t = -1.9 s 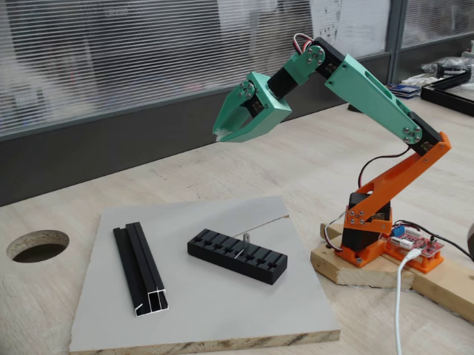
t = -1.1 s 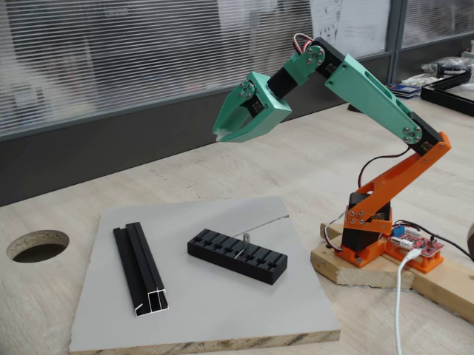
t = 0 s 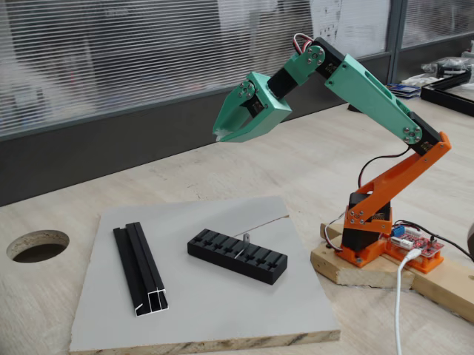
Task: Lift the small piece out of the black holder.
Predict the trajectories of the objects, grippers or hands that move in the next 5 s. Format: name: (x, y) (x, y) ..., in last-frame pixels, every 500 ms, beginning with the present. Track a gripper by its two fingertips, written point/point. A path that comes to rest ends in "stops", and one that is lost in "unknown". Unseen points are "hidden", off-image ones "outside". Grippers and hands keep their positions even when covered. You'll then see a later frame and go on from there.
gripper: (229, 150)/(226, 149) (229, 150)/(226, 149) (227, 161)/(224, 161) (242, 178)/(239, 178) (275, 190)/(272, 192) (274, 195)/(271, 196) (280, 203)/(278, 205) (278, 212)/(276, 213) (272, 222)/(270, 224) (271, 221)/(258, 228) (272, 228)/(251, 240)

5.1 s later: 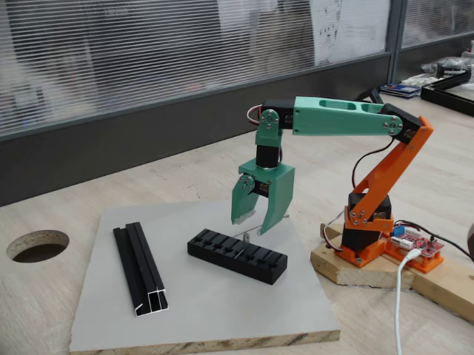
gripper: (276, 233)/(255, 245) (278, 235)/(260, 248) (262, 240)/(244, 253) (262, 241)/(244, 254) (270, 247)/(252, 261) (270, 247)/(252, 261) (270, 244)/(253, 258) (271, 243)/(253, 257) (271, 243)/(253, 257) (266, 240)/(256, 247) (264, 238)/(257, 242)

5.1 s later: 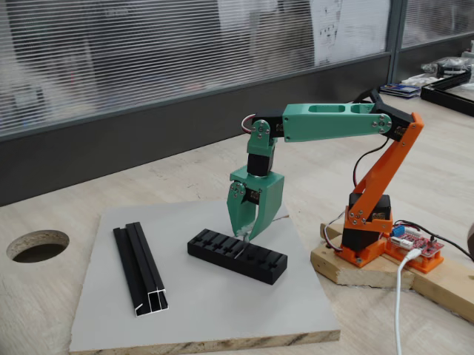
small metal piece: (244, 246) (244, 246) (244, 245) (244, 246) (242, 240) (237, 218) (223, 185) (213, 161) (204, 140) (199, 120) (200, 102)
gripper: (264, 238)/(257, 242) (268, 241)/(261, 246) (261, 236)/(257, 238) (261, 234)/(261, 234) (260, 232)/(260, 232) (253, 211)/(253, 211) (248, 190)/(248, 190) (218, 149)/(218, 149) (215, 130)/(215, 130) (214, 110)/(214, 110) (215, 104)/(215, 104)

